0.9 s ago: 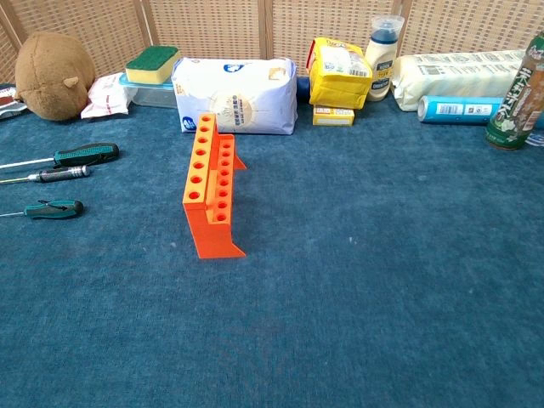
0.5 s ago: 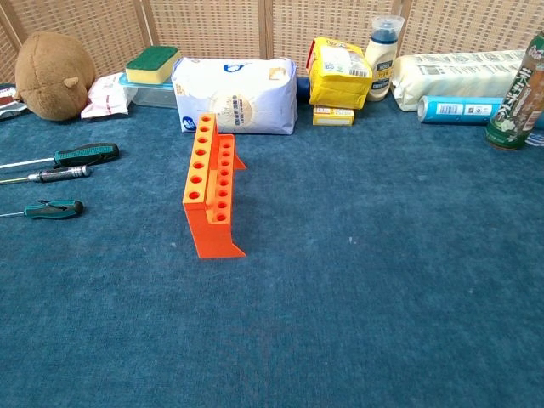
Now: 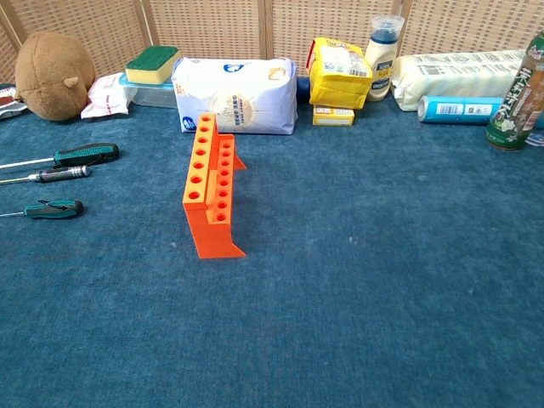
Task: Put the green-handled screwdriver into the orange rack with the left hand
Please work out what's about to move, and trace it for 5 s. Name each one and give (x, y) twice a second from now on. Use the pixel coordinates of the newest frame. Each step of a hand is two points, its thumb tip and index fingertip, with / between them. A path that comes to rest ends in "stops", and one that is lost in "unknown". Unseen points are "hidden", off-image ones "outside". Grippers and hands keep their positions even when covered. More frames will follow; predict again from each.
small green-and-black-handled screwdriver: (46, 210) (46, 210) (46, 210) (46, 210) (46, 209) (43, 201) (22, 147) (22, 88) (26, 61) (81, 78) (117, 87)
five-fingered robot hand: outside (0, 204)/(19, 169) (30, 215)/(50, 183) (50, 221)/(70, 195) (55, 218)/(73, 200) (50, 212)/(68, 195) (28, 161)/(49, 140) (24, 102)/(41, 70) (0, 61)/(3, 13) (68, 79)/(91, 37) (107, 88)/(128, 48)

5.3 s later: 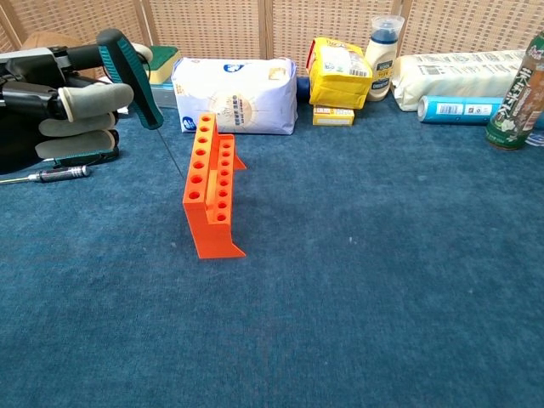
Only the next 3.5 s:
small green-and-black-handled screwdriver: (139, 93) (156, 103) (160, 109) (165, 117) (173, 128) (181, 141) (184, 151) (192, 167)
five-fingered robot hand: (131, 93)/(150, 55) (150, 104)/(167, 67) (154, 110)/(172, 75) (160, 118)/(178, 83) (169, 128)/(186, 96) (177, 141)/(194, 110) (181, 151)/(198, 121) (185, 160)/(208, 124)

